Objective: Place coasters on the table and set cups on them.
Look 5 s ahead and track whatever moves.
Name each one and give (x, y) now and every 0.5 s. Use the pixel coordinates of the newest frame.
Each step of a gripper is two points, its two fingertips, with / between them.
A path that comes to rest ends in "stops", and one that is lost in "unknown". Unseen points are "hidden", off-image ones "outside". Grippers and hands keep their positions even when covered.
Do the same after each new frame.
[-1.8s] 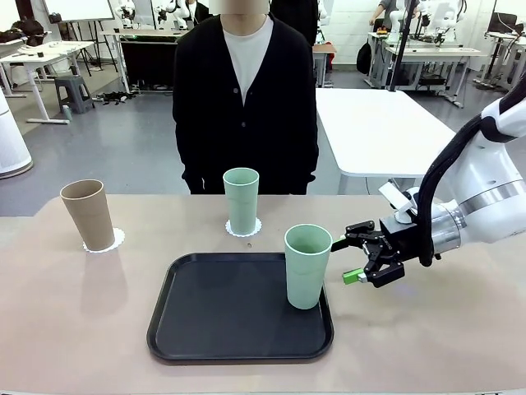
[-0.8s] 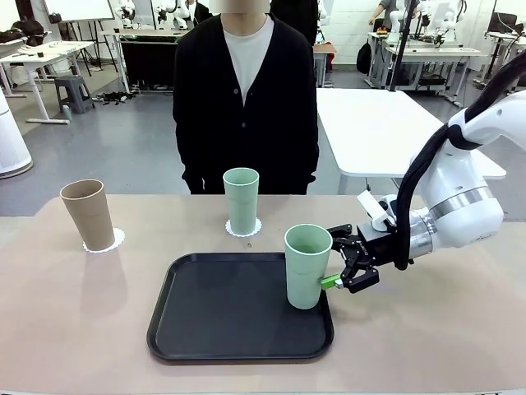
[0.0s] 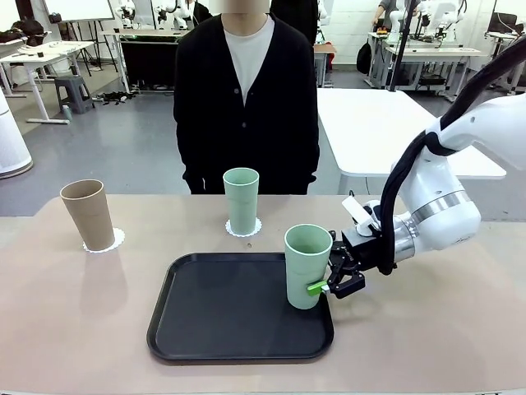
light green cup: (307, 265) (307, 253) (306, 240) (302, 225) (296, 208) (320, 175) (381, 138) (429, 136) (432, 138) (430, 141) (418, 168)
robot's right gripper: (294, 264)/(305, 288) (290, 267)/(300, 287) (293, 251)/(305, 278) (284, 208)/(293, 236) (281, 201)/(289, 229) (296, 183)/(302, 208) (366, 135)/(370, 150) (412, 137)/(417, 151) (417, 139)/(422, 152) (415, 142)/(419, 155) (403, 172)/(407, 184)

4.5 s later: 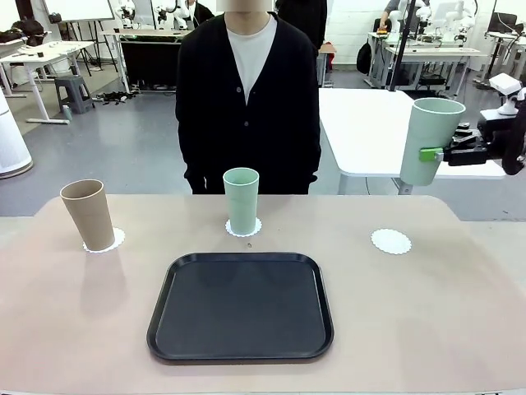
light green cup: (430, 141) (418, 168) (412, 186) (412, 191) (409, 198) (407, 204) (403, 210) (402, 212) stops
robot's right gripper: (415, 142)/(419, 155) (403, 172)/(407, 184) (399, 188)/(405, 200) (399, 190)/(406, 202) (398, 190)/(405, 203) (393, 201)/(403, 217) (388, 208)/(397, 224) (387, 209)/(396, 226) stops

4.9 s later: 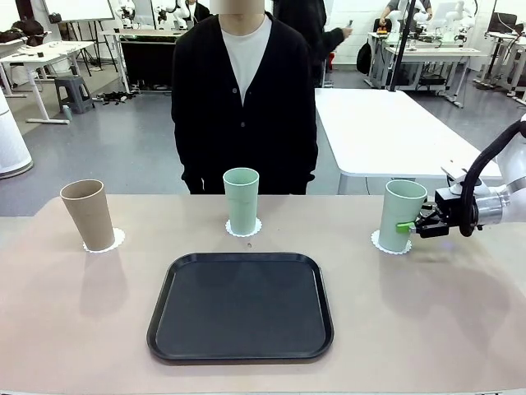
robot's right gripper: (388, 213)/(396, 228) (389, 212)/(399, 230) (391, 218)/(402, 236) (396, 220)/(407, 238) (419, 218)/(428, 237) (468, 211)/(477, 233) (488, 202)/(492, 229) (500, 204)/(495, 232) (499, 204)/(496, 232) (499, 204)/(495, 232) (505, 209)/(498, 234)

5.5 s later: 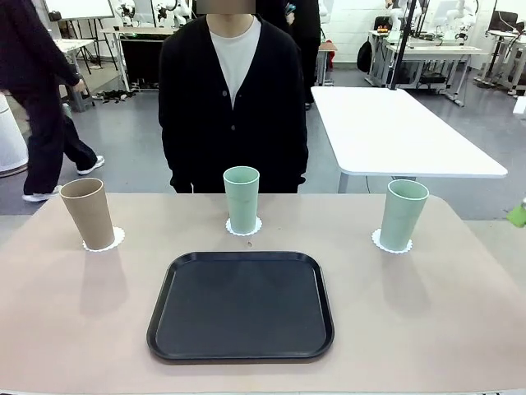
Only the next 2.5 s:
robot's right gripper: (524, 224)/(508, 220) (514, 215)/(498, 206) outside outside outside outside

